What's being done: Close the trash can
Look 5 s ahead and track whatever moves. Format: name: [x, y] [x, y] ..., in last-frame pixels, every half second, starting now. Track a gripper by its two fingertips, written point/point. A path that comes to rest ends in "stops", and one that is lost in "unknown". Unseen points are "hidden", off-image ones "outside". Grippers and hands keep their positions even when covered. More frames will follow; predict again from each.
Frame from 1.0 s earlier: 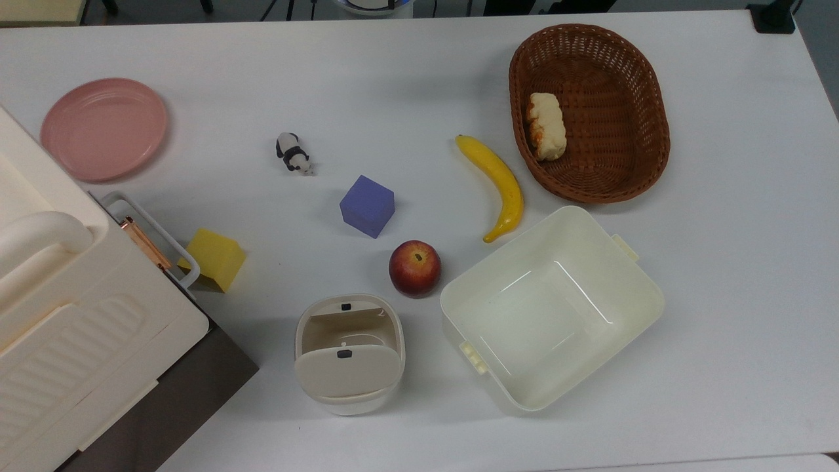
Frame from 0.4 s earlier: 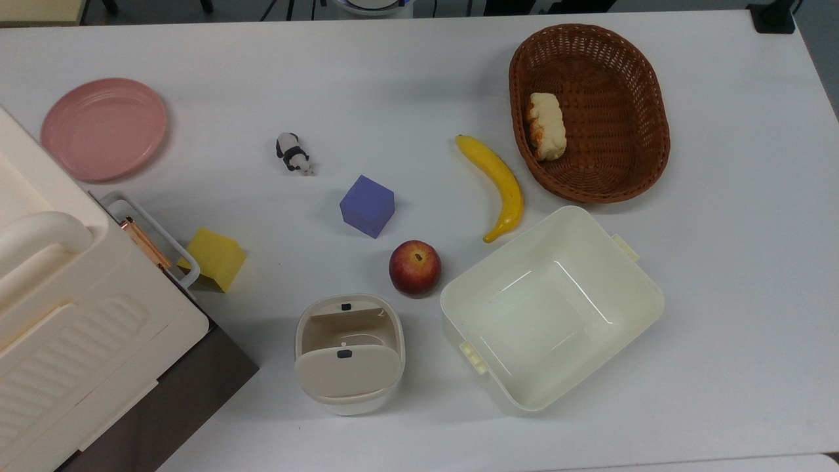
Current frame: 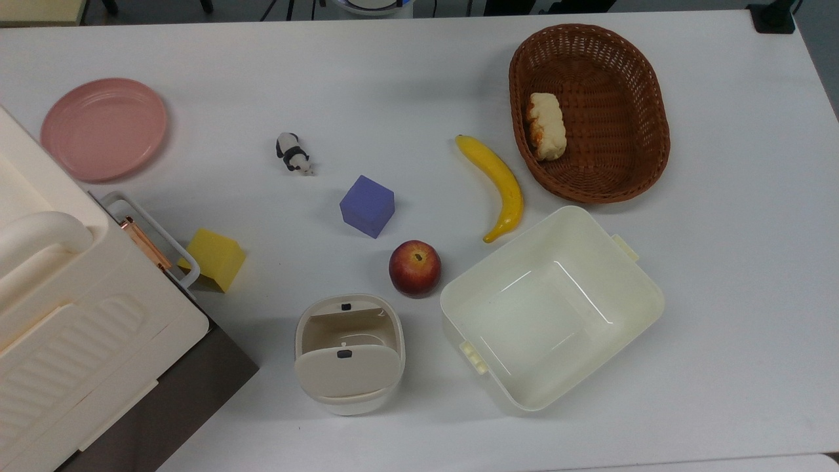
gripper: [328, 5]/[396, 5] [353, 16]/[364, 16] [337, 60]/[338, 60] [317, 178]/[318, 178] [304, 274]/[305, 274] [311, 299]/[312, 299] [322, 323]/[322, 323] [322, 356]/[323, 356] [323, 359]/[324, 359] [325, 366]/[326, 366] [332, 357]/[332, 357]

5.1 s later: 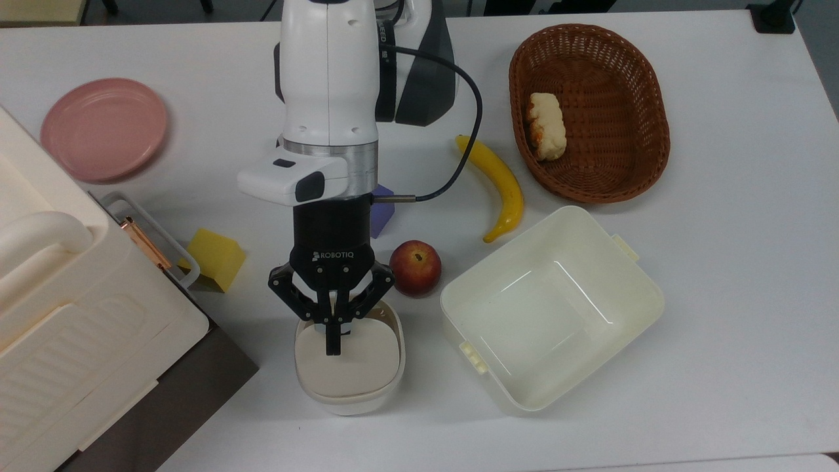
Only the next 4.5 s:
gripper: [333, 353]/[334, 353] [336, 341]/[337, 341] [339, 321]/[339, 321] [335, 316]/[336, 316] [339, 311]/[339, 311] [339, 311]/[340, 311] [336, 261]/[336, 261] [355, 110]/[358, 110] [332, 14]/[377, 9] [300, 10]/[371, 2]

